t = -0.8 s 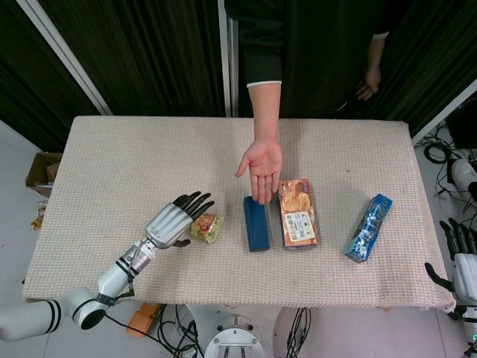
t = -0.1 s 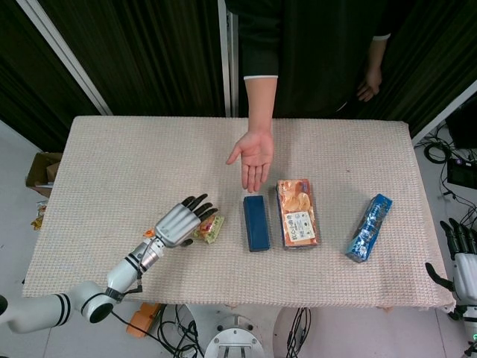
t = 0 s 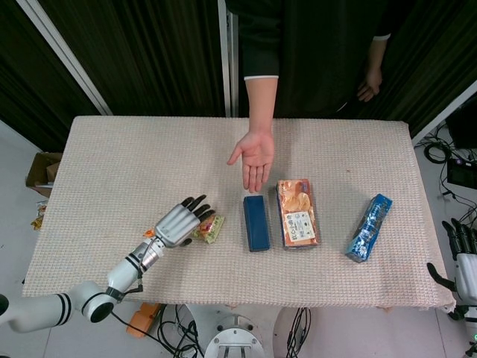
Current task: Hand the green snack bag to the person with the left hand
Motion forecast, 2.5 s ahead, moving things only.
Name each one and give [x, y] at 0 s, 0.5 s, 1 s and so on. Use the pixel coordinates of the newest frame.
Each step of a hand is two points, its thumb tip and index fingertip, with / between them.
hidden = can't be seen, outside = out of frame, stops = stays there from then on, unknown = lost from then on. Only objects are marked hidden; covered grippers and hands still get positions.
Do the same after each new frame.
green snack bag: [206, 227] [208, 228] [201, 215] [219, 167] [231, 162] [233, 162]
left robot hand: [191, 240]/[215, 211] [195, 236]/[211, 218] [192, 225]/[203, 206] [210, 180]/[219, 157] [223, 174]/[230, 152] [191, 180]/[200, 135]
human hand on the left: [228, 164]/[245, 189] [227, 164]/[244, 189] [225, 164]/[242, 189] [219, 154]/[228, 186] [223, 150]/[229, 186] [221, 157]/[233, 186]

